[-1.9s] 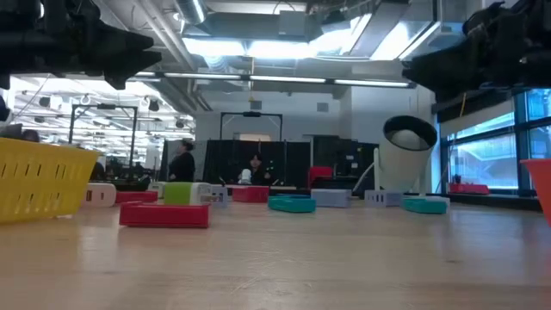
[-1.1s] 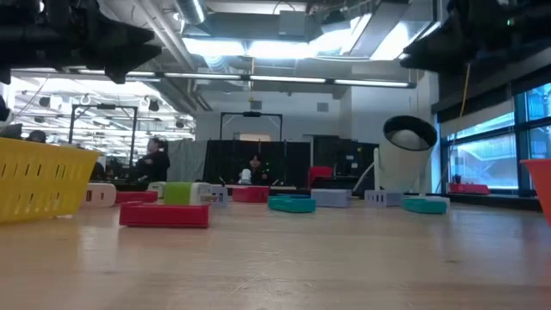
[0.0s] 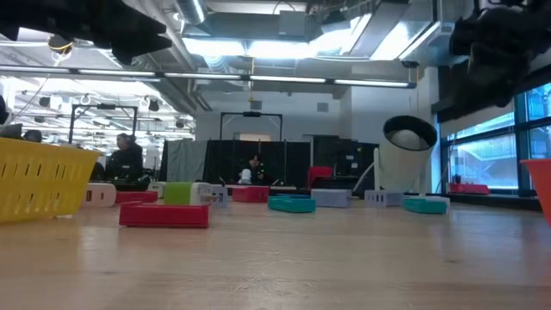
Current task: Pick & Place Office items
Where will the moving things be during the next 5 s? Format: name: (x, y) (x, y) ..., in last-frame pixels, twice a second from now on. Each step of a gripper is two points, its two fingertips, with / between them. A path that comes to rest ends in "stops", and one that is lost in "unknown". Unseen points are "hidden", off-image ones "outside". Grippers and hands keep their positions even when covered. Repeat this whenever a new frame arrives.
white spotlight lamp: (403, 158) (403, 158) (403, 158) (403, 158) (403, 158) (402, 158) (401, 158) (396, 158) stops
robot's left gripper: (173, 46)/(168, 34) (176, 55)/(172, 44) (176, 55)/(172, 46) (177, 63)/(173, 55) (179, 54)/(174, 44) (180, 55)/(175, 44) (182, 66)/(177, 56) (187, 46)/(182, 36) stops
robot's right gripper: (454, 106)/(454, 118) (447, 146)/(454, 150) (447, 182)/(451, 173) (427, 181)/(435, 177) (431, 190)/(440, 187) (422, 198)/(432, 194) (424, 199)/(434, 194) (414, 193)/(425, 192) (395, 175)/(407, 178) (378, 124)/(391, 129) (412, 105)/(430, 109)

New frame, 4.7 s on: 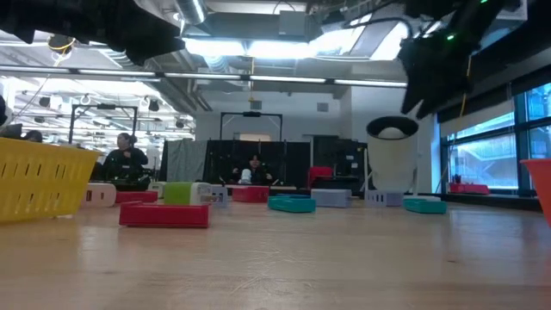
white spotlight lamp: (392, 158) (392, 158) (392, 158) (392, 158) (392, 158) (391, 158) (388, 157) (376, 156) (350, 156) (342, 155) (337, 155)
robot's right gripper: (405, 113)/(419, 118) (410, 109)/(430, 110) (407, 115)/(424, 115) (401, 126)/(418, 124) (404, 132)/(417, 130) (407, 133)/(415, 132) (407, 133)/(412, 132) (392, 129)/(396, 129) (368, 134)/(372, 135) (359, 130)/(364, 132) (347, 123)/(362, 129)

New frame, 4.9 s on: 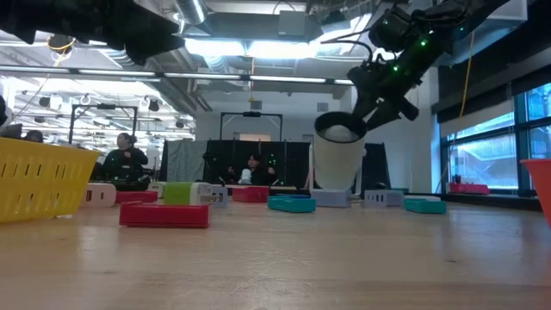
robot's left gripper: (185, 44)/(179, 30) (185, 43)/(179, 30) (186, 33)/(180, 19) (186, 33)/(180, 19) (186, 33)/(180, 18) (185, 36)/(178, 21) (184, 39)/(177, 24) stops
robot's right gripper: (349, 124)/(362, 130) (348, 114)/(362, 122) (394, 109)/(408, 115) (413, 150)/(417, 147) (409, 165)/(414, 163) (424, 169)/(426, 166) (410, 167)/(415, 165) (407, 146)/(420, 146) (405, 145)/(420, 147) (365, 93)/(377, 102) (354, 106)/(367, 111)

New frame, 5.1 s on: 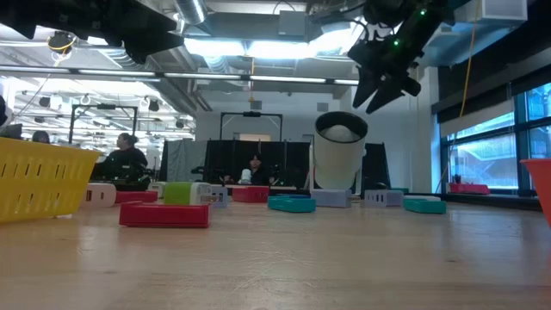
robot's left gripper: (184, 42)/(177, 28) (184, 42)/(177, 27) (184, 42)/(176, 27) (184, 40)/(177, 25) (184, 39)/(178, 23) (184, 39)/(177, 23) (184, 49)/(180, 35) (184, 46)/(179, 32) (182, 53)/(177, 40) stops
robot's right gripper: (354, 107)/(367, 112) (355, 114)/(366, 117) (356, 119)/(366, 121) (421, 60)/(430, 61) (447, 82)/(448, 85) (424, 101)/(444, 103) (397, 137)/(418, 140) (402, 160)/(431, 159) (400, 177)/(428, 176) (403, 193)/(432, 194) (404, 193)/(434, 194)

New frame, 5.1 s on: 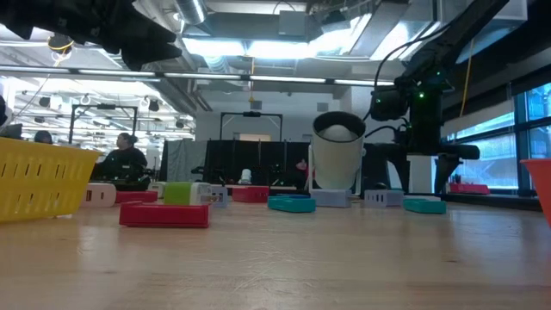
small flat white case: (422, 201) (422, 201) (422, 201) (423, 201) (426, 201) (430, 201) (434, 201) stops
robot's right gripper: (405, 193)/(435, 194) (400, 192)/(430, 194) (404, 201)/(434, 200) (407, 202)/(437, 201) (408, 198)/(434, 195) (406, 199)/(440, 196) (411, 199)/(445, 195) (412, 199)/(448, 196) (420, 205)/(458, 201) (422, 209)/(458, 206) (420, 205)/(452, 202)

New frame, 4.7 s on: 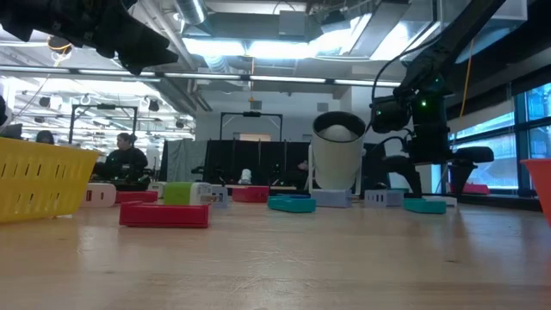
small flat white case: (439, 201) (436, 199) (430, 186) (415, 132) (400, 79) (379, 39) (346, 20) (319, 5) hidden hidden hidden
robot's left gripper: (177, 59)/(169, 45) (180, 54)/(174, 41) (194, 31)/(191, 14) (210, 31)/(209, 13) (246, 48)/(249, 35) (266, 37)/(274, 44) outside/(306, 4) outside (317, 0)/(328, 7) outside outside
robot's right gripper: (423, 209)/(456, 205) (417, 199)/(449, 197) (412, 184)/(442, 185) (404, 141)/(431, 148) (390, 85)/(409, 105) outside/(382, 33) outside/(343, 24) outside/(313, 13) outside/(299, 7) stops

